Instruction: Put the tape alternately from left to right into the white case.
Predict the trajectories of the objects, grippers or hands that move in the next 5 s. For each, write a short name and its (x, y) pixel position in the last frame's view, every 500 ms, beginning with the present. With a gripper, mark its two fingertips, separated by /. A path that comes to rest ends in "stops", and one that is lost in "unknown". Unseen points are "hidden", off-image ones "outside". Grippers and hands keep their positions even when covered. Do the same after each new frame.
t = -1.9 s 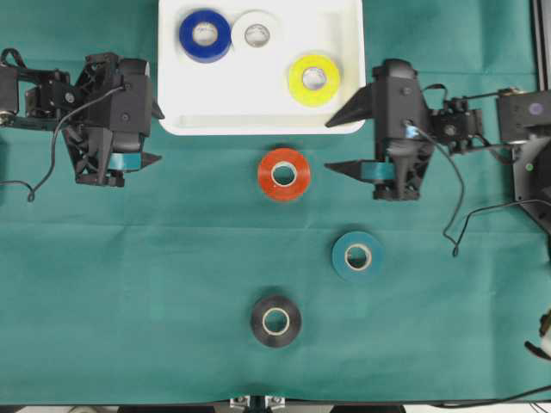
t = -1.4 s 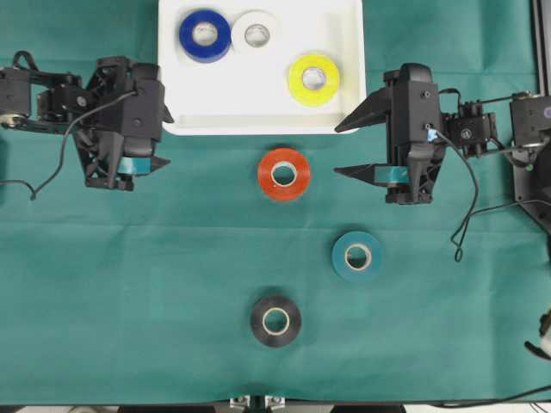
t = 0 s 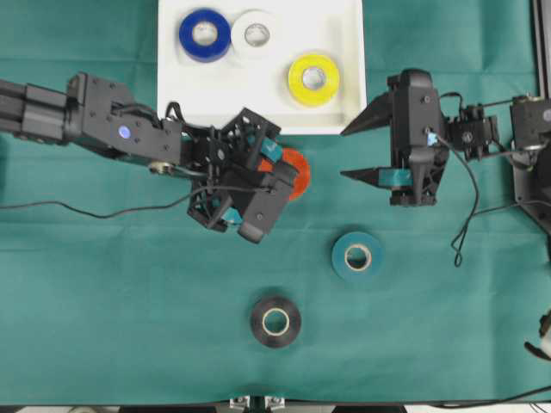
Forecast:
red tape roll: (283, 175) (283, 175) (283, 175) (281, 175) (277, 176) (272, 166) (265, 142) (255, 107) (252, 81) (254, 81) (254, 88)
robot's left gripper: (291, 162)/(261, 213) (295, 175)/(264, 224) (292, 169)/(263, 216) (287, 180)/(270, 206) (278, 194)/(276, 198) (272, 188)/(269, 192) (259, 178)/(257, 182) (258, 120)/(256, 124) (257, 95)/(255, 99) (265, 87)/(255, 107) (266, 73)/(244, 117)

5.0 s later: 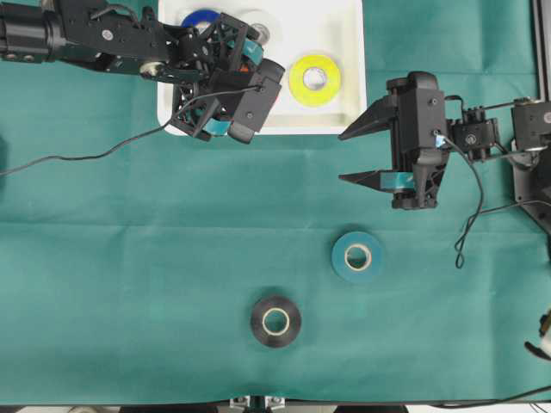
robot's left gripper: (266, 73)/(244, 118) (269, 80)/(246, 125) (240, 120)/(219, 168) (211, 130)/(198, 181) (189, 134)/(180, 185) stops
robot's right gripper: (344, 180)/(345, 134) (344, 180)/(345, 133) (344, 180)/(345, 133) (343, 180)/(344, 134) (345, 180)/(345, 134) (345, 180)/(345, 134) (354, 211)/(353, 165) (366, 249)/(365, 206) (353, 262)/(354, 219) (355, 261)/(358, 220) (349, 250)/(351, 230)

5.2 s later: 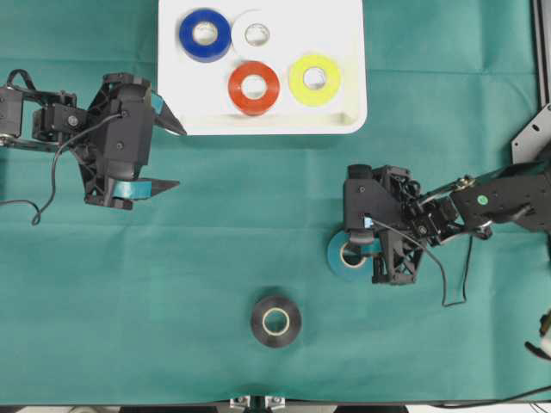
teal tape roll: (352, 255) (343, 252) (327, 188) (321, 106) (314, 48) (311, 26) (315, 26) (313, 33) stops
robot's right gripper: (349, 247)/(350, 232) (339, 242)/(340, 226) (323, 178)/(326, 161) (322, 88)/(328, 73) (312, 35)/(320, 22) (309, 14)/(318, 3) (312, 19)/outside (306, 27)/outside (306, 41)/(331, 2) (312, 103)/(325, 55) (346, 140)/(351, 91)

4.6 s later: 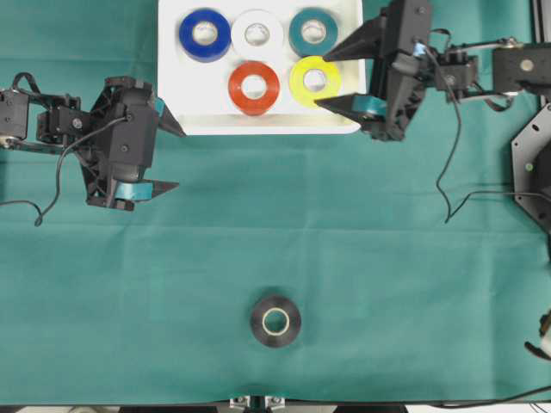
black tape roll: (275, 321) (275, 321) (275, 321) (275, 321) (275, 321) (275, 321) (275, 321) (275, 321) (275, 318) (271, 317) (260, 312)
robot's left gripper: (187, 135)/(179, 185) (187, 135)/(179, 186) (192, 143)/(185, 195) (204, 191)/(200, 242) (251, 238)/(251, 288) (278, 271)/(277, 322) (280, 287)/(279, 337) (279, 274)/(279, 322) (282, 286)/(282, 314) (277, 301)/(276, 305) (270, 297)/(269, 301)
robot's right gripper: (318, 106)/(330, 58) (350, 142)/(355, 93) (352, 143)/(356, 93) (354, 145)/(358, 96) (357, 146)/(361, 98) (358, 147)/(362, 98) (362, 150)/(366, 102) stops

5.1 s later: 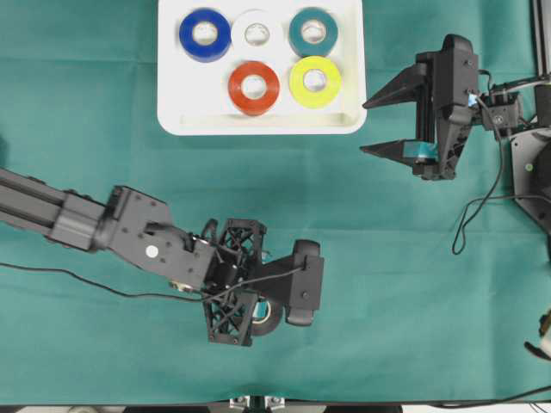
black tape roll: (257, 311) (243, 271) (230, 231) (215, 162) (202, 87) (198, 75) (198, 78) (203, 82) stops
robot's left gripper: (268, 294)/(267, 298) (266, 279)/(265, 283) (245, 227)/(244, 231) (226, 151)/(226, 155) (202, 62)/(203, 66) (203, 54)/(204, 58) (201, 57)/(202, 61) (197, 39)/(208, 87) (192, 45)/(202, 93) (186, 99)/(186, 150) (171, 109)/(169, 161)

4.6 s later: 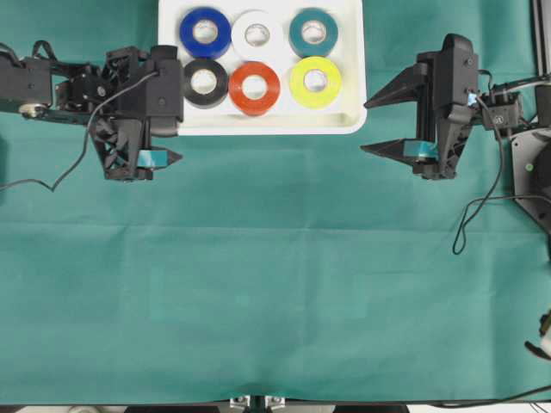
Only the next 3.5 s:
robot's left gripper: (184, 107)/(183, 158) (168, 108)/(167, 160) (149, 107)/(147, 159) (122, 99)/(121, 154) (91, 90)/(91, 148) (65, 91)/(65, 148) (56, 92)/(57, 148) (55, 92)/(57, 148)
robot's right gripper: (366, 152)/(370, 104) (366, 151)/(370, 103) (387, 137)/(393, 86) (424, 135)/(430, 82) (436, 130)/(445, 78) (438, 134)/(446, 82) (442, 137)/(449, 86) (443, 142)/(449, 91)

